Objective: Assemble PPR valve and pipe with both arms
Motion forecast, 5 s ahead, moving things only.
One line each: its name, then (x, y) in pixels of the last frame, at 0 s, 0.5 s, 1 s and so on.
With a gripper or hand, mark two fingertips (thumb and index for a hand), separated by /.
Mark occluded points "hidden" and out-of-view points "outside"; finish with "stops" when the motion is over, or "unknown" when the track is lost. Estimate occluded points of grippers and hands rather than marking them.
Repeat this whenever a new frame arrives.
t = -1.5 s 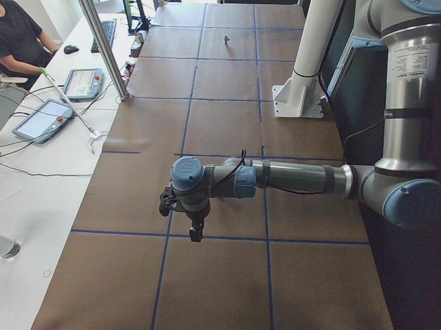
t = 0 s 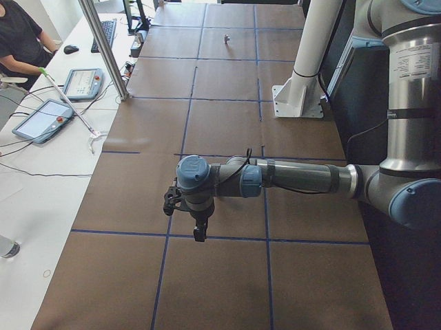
robot's left gripper: (204, 238)/(209, 213) (208, 240)/(212, 215) (208, 239)/(212, 215) (207, 220)/(211, 197) (212, 194)/(216, 174) (216, 190)/(221, 172) (218, 194)/(223, 176) (219, 193)/(224, 176) (217, 192)/(222, 176) (217, 191)/(221, 178) (217, 187)/(219, 180)

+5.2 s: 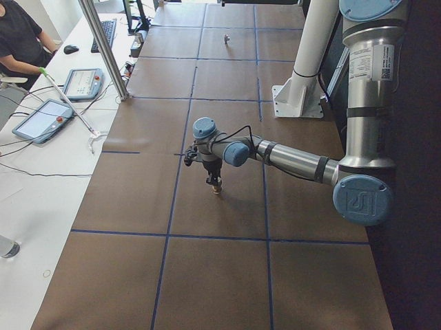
white and brass PPR valve: (216, 186) (217, 155) (218, 125) (218, 95) stops
robot's left gripper: (217, 185)/(219, 178) (212, 165)/(214, 159) (217, 118)/(217, 113) (221, 93)/(220, 88) (219, 89)/(218, 85) (220, 92)/(219, 88) (220, 92)/(219, 88) (220, 94)/(218, 84) (219, 89)/(218, 78) (220, 91)/(218, 79) (220, 99)/(219, 86)
robot's right gripper: (223, 6)/(221, 1) (223, 6)/(221, 1) (223, 6)/(222, 1) (223, 6)/(221, 1) (224, 6)/(222, 2) (225, 6)/(223, 1) (225, 6)/(223, 1) (225, 6)/(223, 1) (225, 8)/(223, 3) (227, 20)/(226, 15) (227, 29)/(227, 24)

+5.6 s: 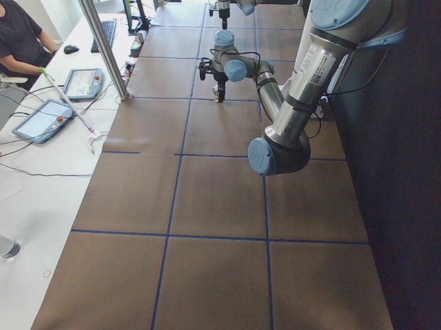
small metal pipe fitting: hidden hidden hidden hidden (223, 34) (218, 47) (213, 60) hidden hidden hidden hidden
robot's left gripper: (221, 102)/(220, 89) (221, 102)/(220, 89) (221, 103)/(220, 89) (221, 102)/(220, 89) (221, 107)/(221, 93) (221, 115)/(221, 101) stops
robot's right gripper: (226, 37)/(226, 31) (227, 38)/(227, 33) (227, 38)/(227, 36) (225, 36)/(225, 34) (223, 34)/(223, 33) (222, 53)/(223, 52) (214, 67)/(216, 66) (213, 75)/(215, 73) (217, 78)/(220, 76) stops

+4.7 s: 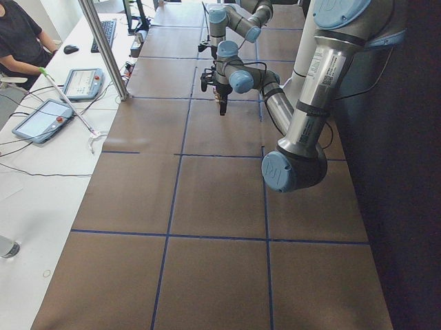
hand on the right: (54, 54)/(57, 54) (54, 54)/(57, 54) (54, 54)/(57, 54) (54, 54)/(57, 54) (54, 54)/(57, 54) (53, 54)/(57, 53) (51, 51)/(55, 51) (46, 42)/(52, 43) (18, 17)/(18, 15) (22, 13)/(22, 9) (54, 28)/(60, 24)
robot's left gripper: (223, 115)/(223, 102) (223, 115)/(223, 101) (223, 115)/(223, 101) (223, 115)/(223, 101) (223, 115)/(223, 101) (223, 114)/(223, 100) (223, 116)/(224, 102) (217, 127)/(219, 113) (206, 147)/(212, 133) (194, 188)/(205, 170) (195, 237)/(205, 213)
robot's right gripper: (220, 80)/(222, 78) (219, 80)/(221, 78) (219, 81)/(221, 78) (219, 81)/(221, 78) (219, 82)/(222, 78) (217, 82)/(222, 76) (214, 66)/(221, 60) (212, 46)/(217, 39) (212, 22)/(213, 16) (215, 5)/outside outside

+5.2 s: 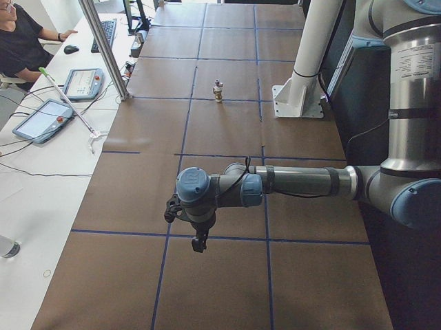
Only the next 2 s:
hand on the left: (44, 75)/(47, 78) (44, 76)/(47, 79) (44, 77)/(47, 80) (48, 71)/(51, 75) (52, 66)/(54, 69)

